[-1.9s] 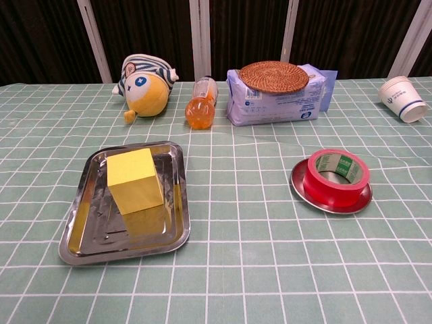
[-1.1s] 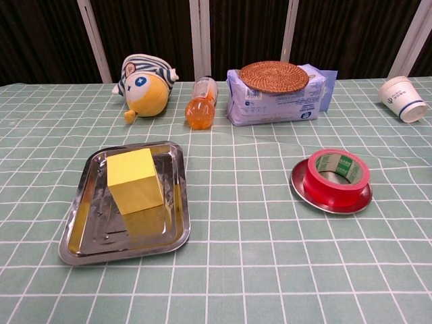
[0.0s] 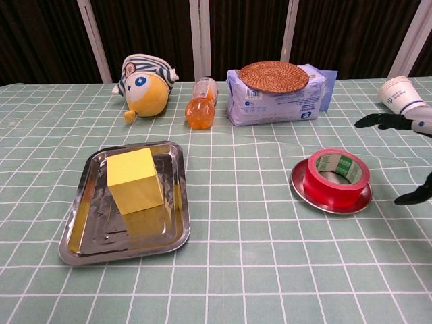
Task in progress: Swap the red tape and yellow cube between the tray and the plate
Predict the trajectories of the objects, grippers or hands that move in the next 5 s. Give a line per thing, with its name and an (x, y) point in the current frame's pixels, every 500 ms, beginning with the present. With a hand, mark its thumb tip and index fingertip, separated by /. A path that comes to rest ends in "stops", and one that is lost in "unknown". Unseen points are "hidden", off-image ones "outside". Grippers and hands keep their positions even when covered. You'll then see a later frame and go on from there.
red tape roll: (336, 178) (336, 178) (336, 178) (335, 180) (318, 155) (285, 146) (258, 151) (253, 151) stops
left robot hand: outside outside outside outside outside outside outside outside outside (51, 178)/(105, 115) (108, 192)/(153, 132)
right robot hand: (395, 202)/(355, 125) (352, 203)/(315, 136) (344, 203)/(308, 140) (345, 200)/(316, 151) (327, 175)/(300, 128) (291, 163)/(270, 120) (267, 164)/(249, 118) (285, 151)/(263, 88) outside outside outside

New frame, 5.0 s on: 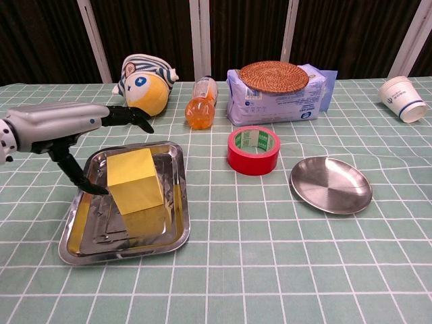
yellow cube: (135, 181) (135, 181) (134, 183) (130, 174) (197, 176) (254, 194) (265, 197) (268, 198) stops
left robot hand: (108, 192)/(153, 132) (119, 208)/(163, 151) (124, 206)/(161, 159) (126, 192)/(154, 157) (194, 196)/(223, 156) (249, 217)/(280, 176) (233, 213)/(273, 161) (154, 152)/(194, 86) (113, 116)/(147, 42) (161, 126)/(187, 61) (228, 154)/(256, 97)

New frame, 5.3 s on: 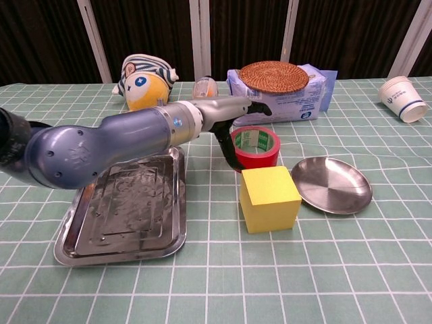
red tape roll: (253, 151) (254, 151) (252, 143) (183, 131) (114, 154) (111, 171) (124, 174) (126, 178) stops
left robot hand: (245, 169)/(271, 114) (250, 171)/(284, 132) (256, 162)/(279, 126) (188, 156)/(213, 114) (116, 180)/(147, 136) (114, 198)/(143, 152) (124, 199)/(157, 145) (122, 200)/(161, 139) outside outside outside
right robot hand: outside outside outside outside outside outside outside outside outside (316, 215)/(274, 137) (284, 213)/(250, 147)

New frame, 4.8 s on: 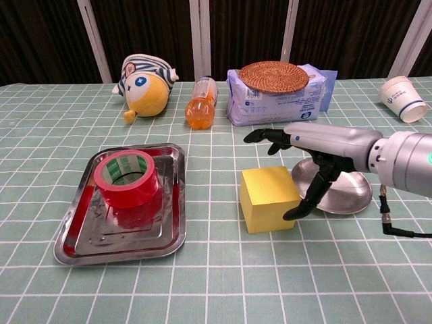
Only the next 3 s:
yellow cube: (269, 199) (275, 196) (299, 181) (327, 163) (344, 161) (341, 171) (344, 174)
round metal plate: (331, 185) (331, 185) (342, 184) stops
right robot hand: (283, 217)/(244, 140) (285, 208)/(259, 156) (307, 188)/(290, 149) (335, 168)/(320, 132) (352, 165)/(338, 131) (349, 171)/(329, 129) (366, 181)/(337, 111)

